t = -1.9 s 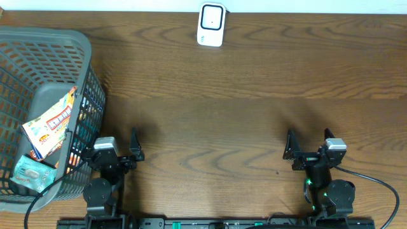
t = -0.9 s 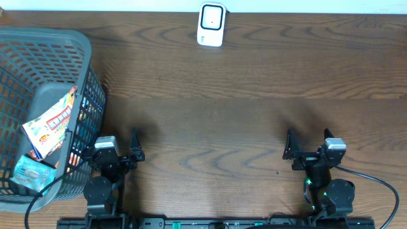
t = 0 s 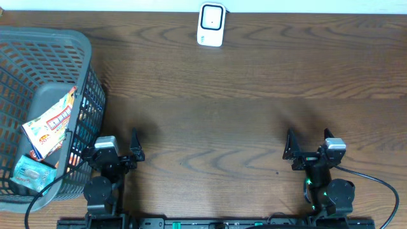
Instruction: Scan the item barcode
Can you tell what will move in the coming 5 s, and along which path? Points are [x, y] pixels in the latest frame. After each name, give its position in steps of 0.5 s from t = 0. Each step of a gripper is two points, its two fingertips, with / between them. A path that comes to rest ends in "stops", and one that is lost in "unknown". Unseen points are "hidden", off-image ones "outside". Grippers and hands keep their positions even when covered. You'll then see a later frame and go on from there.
robot's left gripper: [99, 133]/[133, 129] [99, 133]/[133, 129] [99, 133]/[133, 129] [99, 133]/[133, 129] [104, 131]/[137, 129] [141, 123]/[169, 146] [111, 74]/[147, 81] [106, 67]/[142, 68] [38, 97]/[66, 67] [31, 146]/[33, 110] [55, 130]/[53, 99]

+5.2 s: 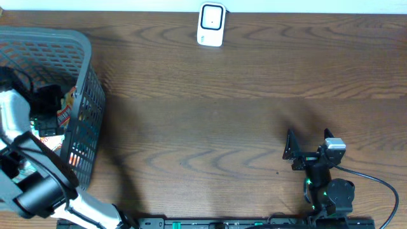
cream printed packet with blue edges: [53, 123] [53, 123] [53, 108] [53, 97] [58, 107] [58, 106] [58, 103] [43, 94] [69, 91] [168, 102] [215, 119]
robot's left gripper: [66, 128]/[64, 99] [74, 130]/[71, 103] [60, 118]/[60, 117] [7, 89]/[7, 88] [19, 118]/[19, 82] [45, 123]/[47, 94] [62, 104]/[63, 101] [17, 88]/[17, 86] [45, 49]/[46, 47] [196, 80]/[198, 80] [220, 112]/[222, 112]

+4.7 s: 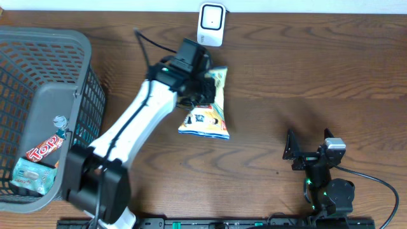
cream printed packet with blue edges: [207, 107] [220, 127] [221, 129] [221, 129] [218, 129] [215, 129] [215, 130] [216, 132] [218, 134] [219, 139] [219, 140]
robot's left gripper: [209, 96]/[211, 96] [221, 118]/[229, 119] [225, 89]/[228, 89] [225, 110]/[226, 110] [220, 121]/[221, 121] [215, 89]/[218, 89] [204, 109]/[208, 109] [209, 100]/[213, 100] [205, 128]/[208, 128] [211, 131]/[215, 131] [232, 154]/[235, 155]

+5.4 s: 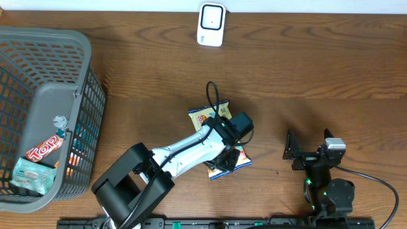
cream printed packet with blue edges: [219, 140] [220, 135] [221, 130] stops
small teal bottle: [74, 133] [74, 133] [74, 133] [74, 133] [74, 133] [74, 133] [74, 133] [74, 133] [74, 133] [71, 117] [47, 73]
robot's left gripper: [220, 165]/[224, 167] [208, 154]/[212, 156] [210, 143]/[215, 146] [206, 91]/[238, 102] [64, 70]/[94, 41] [33, 123]/[33, 82] [40, 143]/[30, 107] [65, 145]/[60, 116] [70, 141]/[69, 131] [61, 124]/[62, 116] [16, 84]/[13, 71]

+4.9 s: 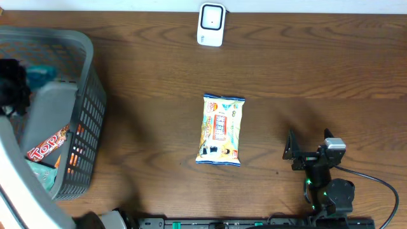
small teal bottle: [36, 76] [90, 59] [151, 108] [167, 122] [168, 125] [169, 127] stops
robot's left gripper: [23, 90]/[21, 78] [75, 67]/[76, 54] [133, 104]/[141, 95] [155, 120]/[161, 112] [157, 125]/[162, 117] [160, 128]/[165, 120] [160, 131]/[168, 117] [158, 130]/[171, 107] [154, 122]/[169, 95] [129, 92]/[152, 62] [21, 139]/[28, 95]

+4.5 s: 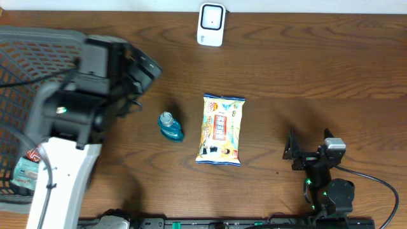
small orange packet: hidden hidden [68, 160] [68, 160] [68, 160] hidden [74, 81] hidden hidden hidden hidden
robot's left gripper: [129, 92]/[152, 62] [21, 139]/[28, 95] [56, 173]/[63, 141] [55, 172]/[67, 142] [64, 174]/[74, 150] [63, 168]/[70, 152] [42, 104]/[45, 83] [165, 73]/[181, 63] [210, 98]/[226, 94] [201, 90]/[232, 87] [53, 71]/[94, 46]

